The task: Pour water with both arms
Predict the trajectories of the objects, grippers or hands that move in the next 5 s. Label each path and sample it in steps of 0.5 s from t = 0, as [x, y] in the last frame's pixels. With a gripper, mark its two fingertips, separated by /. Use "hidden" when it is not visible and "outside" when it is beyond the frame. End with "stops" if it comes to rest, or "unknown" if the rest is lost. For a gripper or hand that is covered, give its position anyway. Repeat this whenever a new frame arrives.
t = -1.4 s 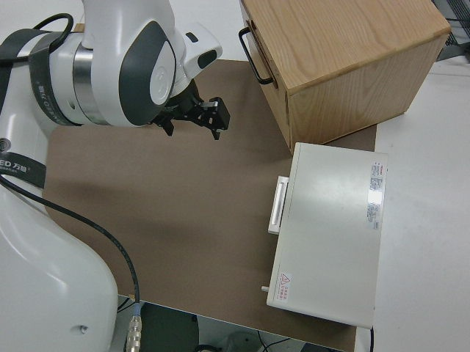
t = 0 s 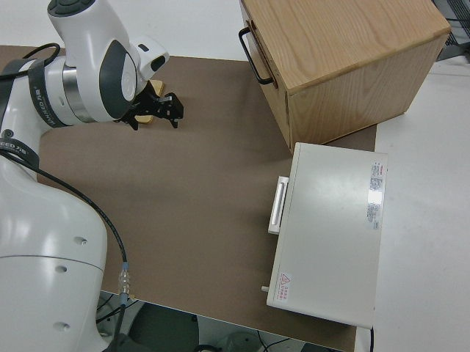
pink mug: hidden hidden hidden hidden [132, 71] [136, 70] [139, 70] [145, 71] [164, 81] [147, 113] [111, 133]
black robot gripper: [136, 130]/[175, 128] [135, 110]/[169, 107] [133, 89]/[162, 87] [132, 70]/[155, 68] [130, 72]/[141, 70] [135, 70]/[145, 67] [139, 68]/[148, 65] [147, 69]/[155, 65] [167, 79]/[175, 77] [152, 109]/[160, 108] [115, 130]/[123, 132]

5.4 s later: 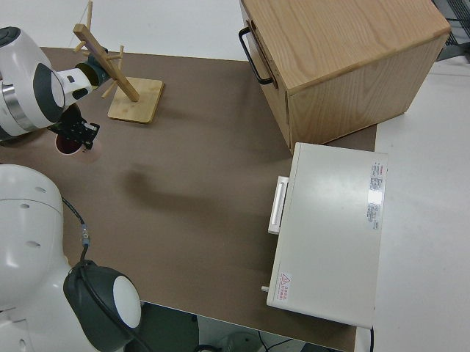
pink mug: [78, 147] [55, 149] [51, 152] [53, 152] [56, 153] stops
black robot gripper: [81, 145]/[89, 148] [58, 158]/[65, 161] [53, 161]/[59, 165] [55, 162]/[62, 166] [59, 162]/[66, 167] [62, 161]/[71, 166] [65, 141]/[87, 151] [70, 123]/[104, 136] [103, 126]/[141, 138] [136, 128]/[177, 139] [159, 130]/[203, 139]

